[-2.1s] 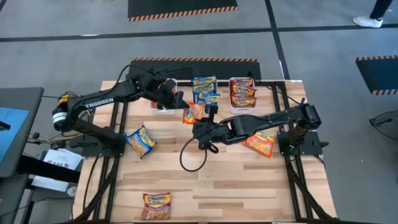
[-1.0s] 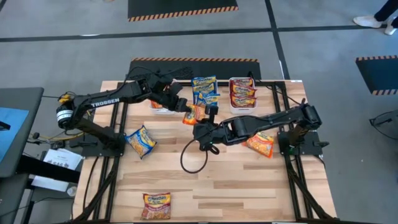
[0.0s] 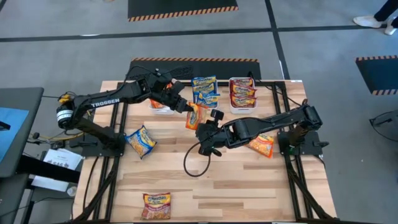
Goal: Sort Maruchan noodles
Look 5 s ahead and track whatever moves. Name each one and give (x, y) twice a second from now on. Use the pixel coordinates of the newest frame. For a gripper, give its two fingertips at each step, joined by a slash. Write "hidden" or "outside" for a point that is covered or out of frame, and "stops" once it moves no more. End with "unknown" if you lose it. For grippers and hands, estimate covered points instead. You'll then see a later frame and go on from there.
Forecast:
orange noodle packet: (196, 116) (188, 119) (178, 111) (169, 104) (161, 98) stops
robot's left gripper: (194, 109)/(194, 109) (188, 111)/(188, 111) (173, 101)/(173, 101) (159, 84)/(159, 84) (162, 93)/(162, 93) (165, 95)/(165, 95) (165, 86)/(166, 89) (166, 90)/(168, 92) (165, 107)/(167, 109) (161, 104)/(163, 106) (161, 95)/(162, 98)
robot's right gripper: (199, 130)/(200, 125) (200, 130)/(203, 121) (204, 123)/(208, 115) (213, 104)/(216, 97) (220, 98)/(224, 91) (220, 98)/(224, 91) (220, 98)/(224, 91) (225, 94)/(229, 87) stops

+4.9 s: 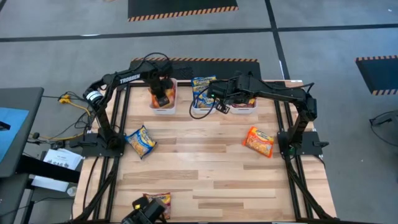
robot's left gripper: (160, 97)/(161, 100) (159, 93)/(161, 96) (166, 94)/(167, 97) (162, 97)/(164, 100) (146, 108)/(148, 111) (152, 122)/(154, 125) (152, 139)/(154, 142) (140, 132)/(143, 137) (143, 139)/(147, 144) (146, 142)/(149, 148) (146, 144)/(147, 146)
robot's right gripper: (227, 93)/(231, 86) (226, 93)/(230, 86) (229, 93)/(232, 86) (237, 99)/(242, 93) (248, 120)/(254, 115) (255, 134)/(261, 130) (240, 146)/(246, 142) (233, 149)/(238, 145) (230, 154)/(236, 150) stops

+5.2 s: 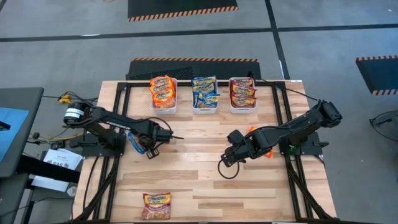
blue noodle packet: (140, 141) hidden (173, 115) (175, 109) (180, 98) (183, 92) (184, 93) (185, 93) (185, 93) (185, 94) (189, 99)
robot's left gripper: (147, 144)/(147, 145) (158, 141)/(158, 141) (175, 126)/(175, 126) (181, 113)/(181, 114) (186, 103)/(186, 103) (190, 97)/(190, 97) (189, 96)/(189, 96) (189, 96)/(189, 96) (189, 96)/(189, 96) (189, 96)/(189, 96) (189, 96)/(191, 102)
robot's right gripper: (229, 154)/(235, 150) (222, 152)/(228, 149) (214, 137)/(219, 134) (205, 107)/(209, 104) (204, 82)/(209, 81) (198, 81)/(203, 81) (190, 83)/(194, 83) (186, 90)/(191, 91) (188, 92)/(191, 92) stops

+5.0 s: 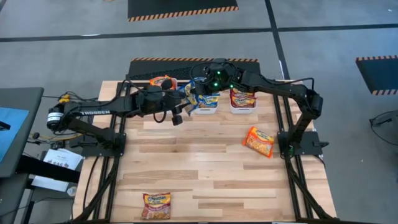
blue noodle packet: (189, 99) (194, 97) (199, 95) (202, 96) (203, 98) (204, 100) stops
robot's left gripper: (189, 96)/(191, 102) (187, 91)/(189, 98) (182, 83)/(185, 90) (179, 79)/(183, 85) (178, 78)/(182, 85) (177, 81)/(181, 87) stops
robot's right gripper: (190, 92)/(190, 92) (195, 88)/(195, 88) (203, 89)/(203, 88) (207, 94)/(207, 94) (204, 94)/(204, 94) (212, 99)/(212, 99) (207, 102)/(207, 102) (204, 102)/(204, 99) (204, 105)/(204, 101) (201, 101)/(201, 98) (201, 93)/(202, 88)

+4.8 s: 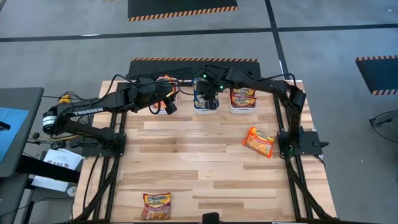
orange noodle packet: (259, 142) (259, 142) (259, 142) (259, 142) (259, 142) (259, 142) (260, 142) (261, 140) (257, 141) (244, 144) (218, 142)
robot's left gripper: (176, 83)/(179, 90) (166, 81)/(169, 87) (153, 94)/(157, 100) (151, 105)/(153, 110) (151, 117)/(153, 122) (145, 122)/(147, 127) (145, 122)/(147, 126) (145, 120)/(147, 125) (145, 120)/(147, 125) (145, 118)/(147, 123) (144, 117)/(150, 122)
robot's right gripper: (202, 99)/(202, 95) (209, 88)/(210, 83) (225, 102)/(227, 98) (235, 127)/(239, 124) (245, 152)/(250, 150) (254, 154)/(262, 150) (257, 149)/(263, 144) (259, 150)/(264, 145) (261, 145)/(262, 145) (246, 147)/(246, 147) (223, 146)/(223, 146)

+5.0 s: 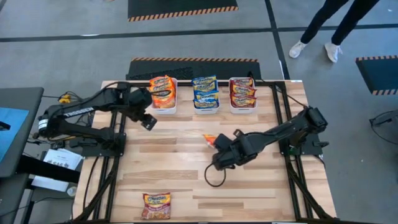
orange noodle packet: (218, 142) (207, 125) (203, 108) (201, 99) (196, 95) (194, 93) (194, 93) (187, 93) (177, 93) (167, 93) (165, 94)
robot's left gripper: (144, 117)/(150, 122) (168, 110)/(173, 111) (178, 103)/(182, 100) (180, 98)/(183, 94) (180, 96)/(183, 92) (181, 94)/(183, 90) (182, 92)/(183, 91) (182, 91)/(182, 91) (177, 93)/(177, 93) (163, 92)/(163, 92) (159, 89)/(159, 89)
robot's right gripper: (223, 146)/(223, 146) (211, 126)/(211, 125) (210, 107)/(211, 107) (209, 96)/(209, 96) (201, 91)/(201, 91) (198, 89)/(198, 89) (197, 90)/(197, 90) (195, 96)/(196, 93) (198, 100)/(202, 94) (202, 96)/(206, 91) (211, 72)/(215, 67)

